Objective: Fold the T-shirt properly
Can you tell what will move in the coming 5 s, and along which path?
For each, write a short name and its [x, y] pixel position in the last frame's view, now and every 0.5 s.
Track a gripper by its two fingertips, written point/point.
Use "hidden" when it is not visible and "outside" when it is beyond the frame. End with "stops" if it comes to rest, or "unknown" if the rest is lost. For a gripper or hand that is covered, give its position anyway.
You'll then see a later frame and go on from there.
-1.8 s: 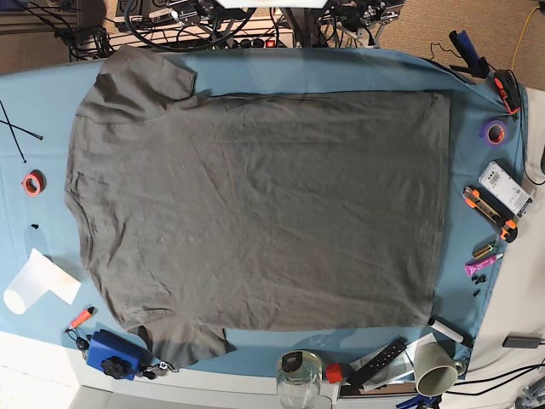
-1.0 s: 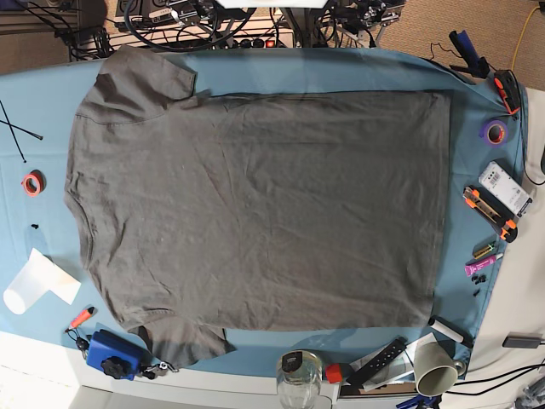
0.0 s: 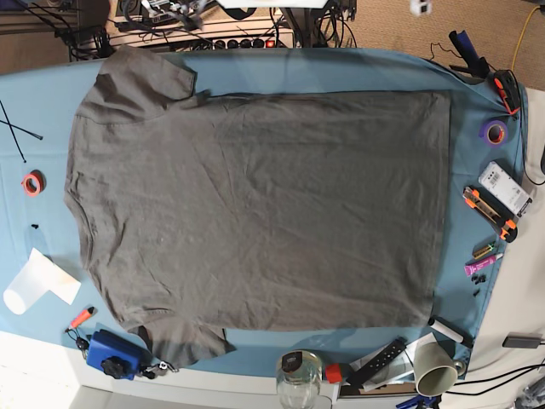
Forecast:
robot's left gripper: outside outside outside outside outside outside outside outside [442, 21]/[441, 21] [469, 93]/[450, 91] [462, 103]/[441, 103]
robot's right gripper: outside outside [105, 26]/[104, 26] [104, 30]/[80, 37] [104, 42]/[78, 46] [133, 41]/[113, 45] [79, 57]/[60, 58] [87, 64]/[71, 61] [96, 67]/[80, 66] stops

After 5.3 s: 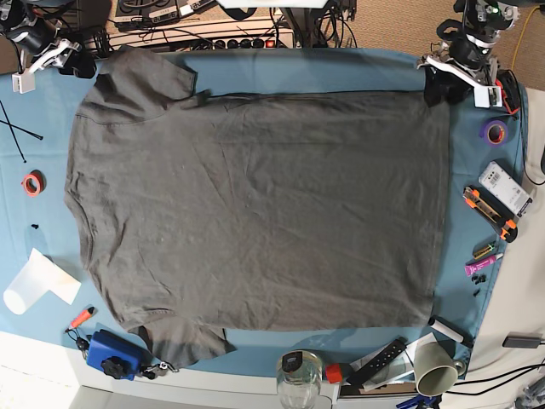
robot's left gripper: [451, 106]/[431, 107] [443, 111]/[426, 114] [444, 111]/[427, 114] [444, 111]/[427, 114] [444, 111]/[427, 114] [444, 111]/[427, 114] [444, 111]/[427, 114] [444, 111]/[427, 114] [444, 111]/[427, 114] [444, 111]/[428, 114] [432, 108]/[430, 108]
robot's right gripper: [96, 66]/[81, 64] [104, 63]/[89, 61] [114, 60]/[100, 57] [116, 64]/[100, 61] [101, 71]/[84, 72] [91, 80]/[73, 79] [114, 77]/[93, 78] [122, 76]/[105, 76] [136, 74]/[124, 72] [133, 69]/[132, 69] [123, 65]/[122, 65]

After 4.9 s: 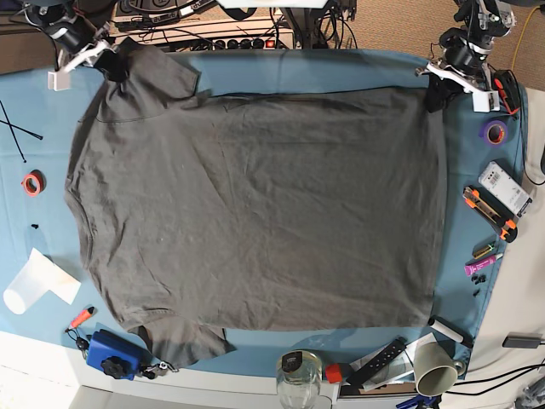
grey T-shirt: [250, 208] [251, 192] [251, 179] [251, 181] [251, 186] [250, 189] [250, 190] [250, 191] [250, 191] [249, 198] [248, 206]
robot's left gripper: [433, 110]/[432, 110] [444, 90]/[443, 90] [451, 77]/[449, 77] [453, 88]/[451, 88] [463, 104]/[461, 104] [464, 108]/[462, 108] [458, 87]/[456, 87] [461, 93]/[459, 94] [462, 104]/[460, 104] [443, 114]/[440, 114] [442, 129]/[440, 129]
robot's right gripper: [129, 69]/[128, 68] [118, 52]/[117, 51] [98, 47]/[97, 47] [95, 63]/[95, 63] [103, 82]/[102, 82] [105, 97]/[104, 97] [98, 67]/[96, 67] [91, 78]/[89, 78] [93, 99]/[92, 99] [89, 113]/[87, 113] [82, 124]/[80, 124]

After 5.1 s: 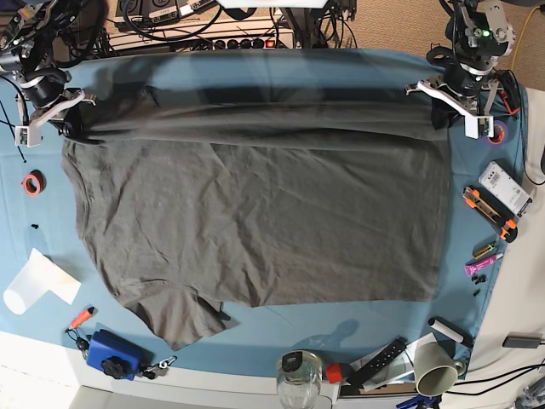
grey T-shirt: [248, 207] [249, 210] [253, 217] [252, 221] [251, 226] [250, 230] stops
robot's left gripper: [443, 130]/[441, 130] [456, 134]/[454, 134] [460, 151]/[458, 151] [459, 177]/[457, 177] [445, 206]/[443, 206] [445, 214]/[443, 214] [445, 220]/[443, 220] [445, 221]/[443, 222] [457, 230]/[443, 232] [460, 229]/[445, 230] [453, 190]/[431, 191]
robot's right gripper: [81, 125]/[80, 125] [80, 130]/[78, 130] [94, 150]/[92, 150] [94, 169]/[93, 168] [98, 182]/[97, 181] [106, 202]/[105, 201] [104, 213]/[102, 212] [101, 216]/[100, 216] [99, 230]/[88, 228] [85, 237]/[75, 234] [54, 225]/[45, 221]

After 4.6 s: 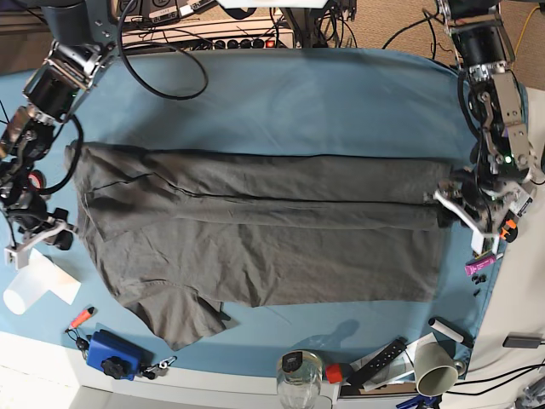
grey T-shirt: [250, 233] [250, 233] [250, 233] [250, 233] [250, 233] [250, 233] [250, 233] [250, 233] [250, 232] [250, 226] [248, 201]
robot's left gripper: [462, 227]/[442, 227] [447, 188]/[425, 189] [451, 178]/[429, 182] [451, 174]/[430, 179] [448, 177]/[427, 181] [448, 177]/[427, 181] [446, 177]/[424, 181] [445, 178]/[426, 181] [440, 178]/[438, 178] [443, 171]/[441, 171] [448, 141]/[446, 141]
robot's right gripper: [74, 237]/[65, 234] [51, 218]/[42, 213] [48, 171]/[40, 166] [52, 160]/[44, 156] [77, 163]/[68, 159] [73, 164]/[65, 160] [71, 158]/[62, 154] [91, 158]/[84, 154] [87, 156]/[86, 155] [81, 148]/[79, 147] [68, 124]/[66, 123]

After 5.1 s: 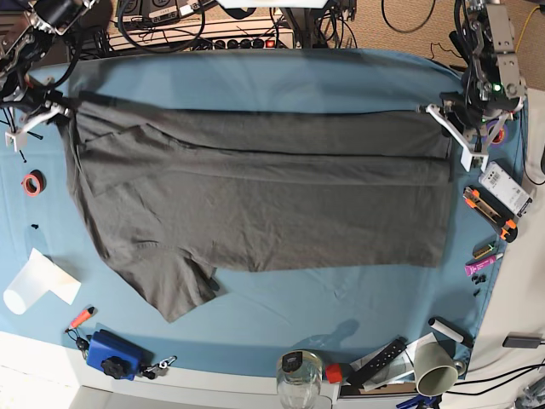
grey T-shirt: [247, 194] [247, 181] [248, 166] [248, 160] [248, 159] [248, 159] [248, 159] [248, 159] [248, 159] [251, 158] [256, 156]
robot's left gripper: [448, 134]/[446, 134] [454, 116]/[451, 115] [470, 113]/[469, 113] [477, 103]/[463, 103] [496, 129]/[480, 128] [490, 145]/[475, 144] stops
robot's right gripper: [70, 112]/[68, 112] [72, 96]/[70, 96] [62, 87]/[60, 86] [63, 84]/[59, 83] [46, 103]/[43, 102] [32, 172]/[28, 170] [73, 239]/[57, 238] [108, 216]/[94, 214] [114, 208]/[113, 208] [115, 207]/[114, 207] [117, 170]/[116, 170]

